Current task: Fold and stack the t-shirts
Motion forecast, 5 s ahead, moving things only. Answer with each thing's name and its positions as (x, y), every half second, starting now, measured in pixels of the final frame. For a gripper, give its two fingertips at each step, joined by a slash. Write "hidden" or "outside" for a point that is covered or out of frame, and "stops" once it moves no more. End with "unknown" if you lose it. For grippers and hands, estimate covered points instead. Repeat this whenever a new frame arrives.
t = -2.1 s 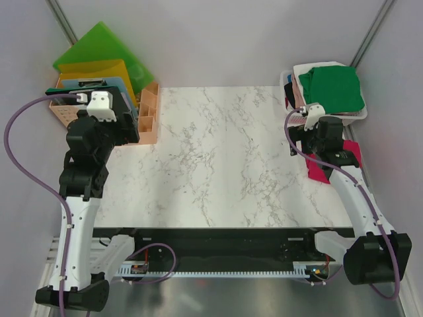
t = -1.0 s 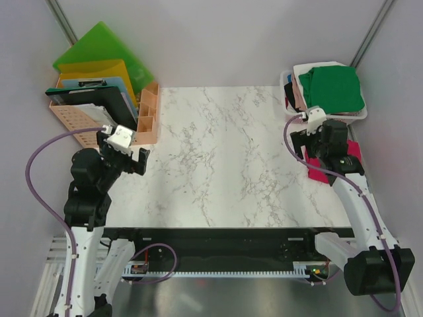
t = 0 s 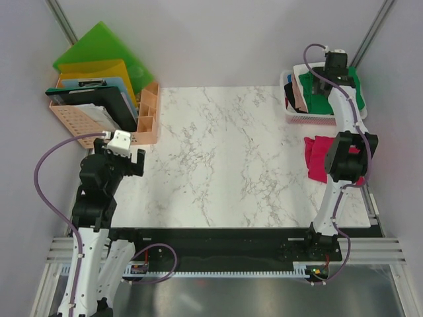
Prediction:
green t-shirt: (332, 89) (332, 89) (332, 89) (332, 89) (330, 90) (320, 105) (306, 124) (307, 110) (332, 115) (321, 115) (267, 126)
robot's left gripper: (116, 146)/(142, 152) (118, 147)/(144, 154) (120, 150)/(145, 158) (122, 153)/(146, 161) (123, 154)/(147, 162) (126, 156)/(150, 165) stops
robot's right gripper: (318, 91)/(336, 91) (321, 94)/(337, 95) (313, 96)/(327, 96) (304, 102)/(317, 103) (311, 104)/(311, 104) (328, 76)/(328, 76) (313, 86)/(313, 86) (329, 79)/(329, 79) (359, 74)/(359, 74) (333, 76)/(333, 76) (250, 74)/(274, 63)

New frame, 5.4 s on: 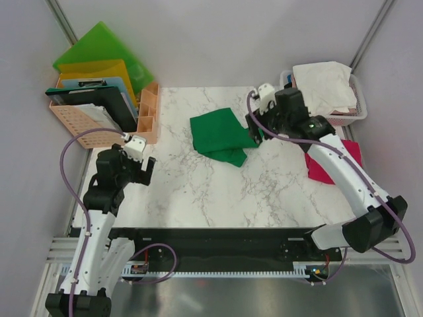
green t-shirt: (221, 136) (221, 136) (221, 136) (221, 136) (222, 133) (271, 151) (304, 157) (255, 130) (225, 133) (267, 161) (279, 176)
robot's right gripper: (248, 134)/(263, 124) (245, 169)/(255, 161) (233, 161)/(242, 153) (233, 164)/(243, 156) (240, 158)/(240, 158) (321, 74)/(321, 74) (301, 72)/(301, 72) (226, 86)/(226, 86) (277, 58)/(277, 58) (264, 79)/(277, 70) (266, 92)/(283, 81)

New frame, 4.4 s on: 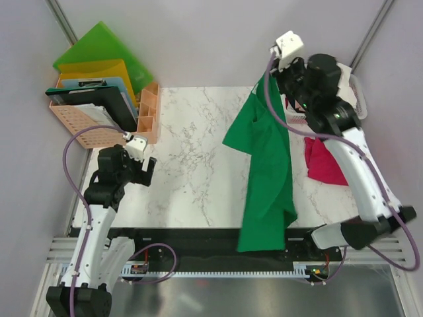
green t-shirt: (266, 158) (278, 175) (279, 176) (279, 176) (279, 176) (279, 176) (279, 176) (280, 174) (273, 139) (260, 148) (241, 144)
robot's right gripper: (273, 67)/(276, 65) (266, 91)/(283, 80) (273, 159)/(282, 153) (280, 175)/(287, 169) (292, 193)/(300, 183) (292, 203)/(298, 193) (291, 205)/(295, 198) (294, 160)/(294, 160) (295, 55)/(295, 55) (249, 70)/(249, 70) (217, 71)/(217, 71)

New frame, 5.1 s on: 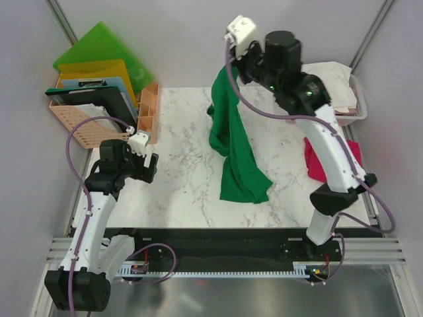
green t-shirt: (235, 142) (254, 151) (255, 153) (255, 154) (255, 154) (255, 154) (255, 154) (253, 153) (216, 160) (196, 167) (198, 168)
robot's left gripper: (135, 160)/(156, 169) (135, 161)/(156, 170) (139, 163)/(159, 172) (180, 172)/(190, 181) (189, 177)/(196, 181) (191, 185)/(197, 187) (191, 184)/(191, 184) (182, 157)/(182, 157) (143, 129)/(143, 129) (144, 140)/(144, 140) (147, 149)/(147, 149)
robot's right gripper: (232, 58)/(232, 58) (315, 79)/(315, 79) (321, 111)/(335, 105) (320, 113)/(336, 105) (317, 121)/(332, 113) (315, 123)/(331, 115) (315, 126)/(330, 118) (319, 134)/(324, 131) (314, 137)/(330, 130) (298, 140)/(310, 134) (259, 158)/(267, 150)

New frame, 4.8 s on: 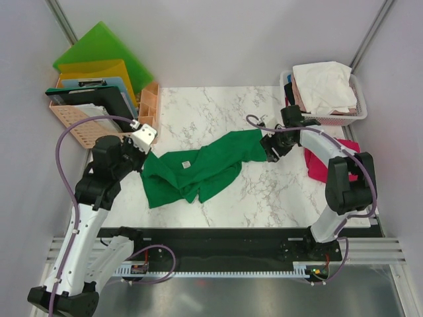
green t-shirt: (198, 168) (198, 168) (198, 168) (199, 168) (199, 168) (225, 148) (233, 150) (234, 167) (232, 163) (229, 160) (229, 161)
robot's left gripper: (147, 148)/(147, 148) (147, 150)/(147, 150) (147, 154)/(147, 154) (147, 154)/(147, 154) (150, 158)/(150, 158) (151, 149)/(151, 149) (89, 124)/(89, 124) (80, 124)/(80, 124) (125, 111)/(125, 111) (148, 111)/(148, 111) (155, 114)/(155, 114)
robot's right gripper: (268, 160)/(277, 151) (251, 143)/(259, 137) (250, 134)/(258, 128) (260, 131)/(260, 131) (261, 131)/(261, 131) (290, 83)/(290, 83) (351, 85)/(351, 85) (381, 87)/(381, 87) (307, 80)/(307, 80) (296, 74)/(296, 74) (291, 89)/(291, 89)

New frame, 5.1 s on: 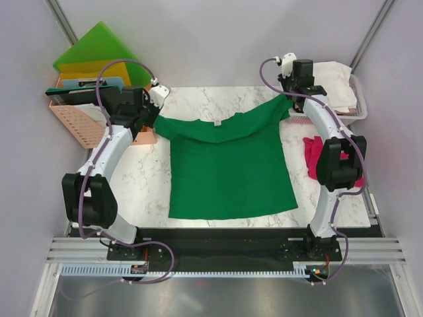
green t-shirt: (229, 162) (228, 165) (228, 165) (228, 165) (228, 165) (228, 165) (228, 165) (230, 166) (234, 168) stops
robot's left gripper: (152, 114)/(155, 116) (105, 100)/(126, 108) (148, 150)/(148, 150) (157, 160)/(157, 160) (158, 160)/(158, 160) (155, 161)/(155, 161) (153, 161)/(153, 161) (153, 162)/(153, 162) (156, 162)/(156, 162) (170, 157)/(170, 157) (176, 149)/(189, 163)
robot's right gripper: (289, 90)/(294, 88) (316, 81)/(341, 73) (293, 164)/(293, 164) (267, 187)/(267, 187) (238, 176)/(238, 176) (206, 170)/(206, 170) (188, 180)/(188, 180) (198, 197)/(198, 197) (226, 212)/(226, 212) (244, 212)/(244, 212) (256, 181)/(267, 161)

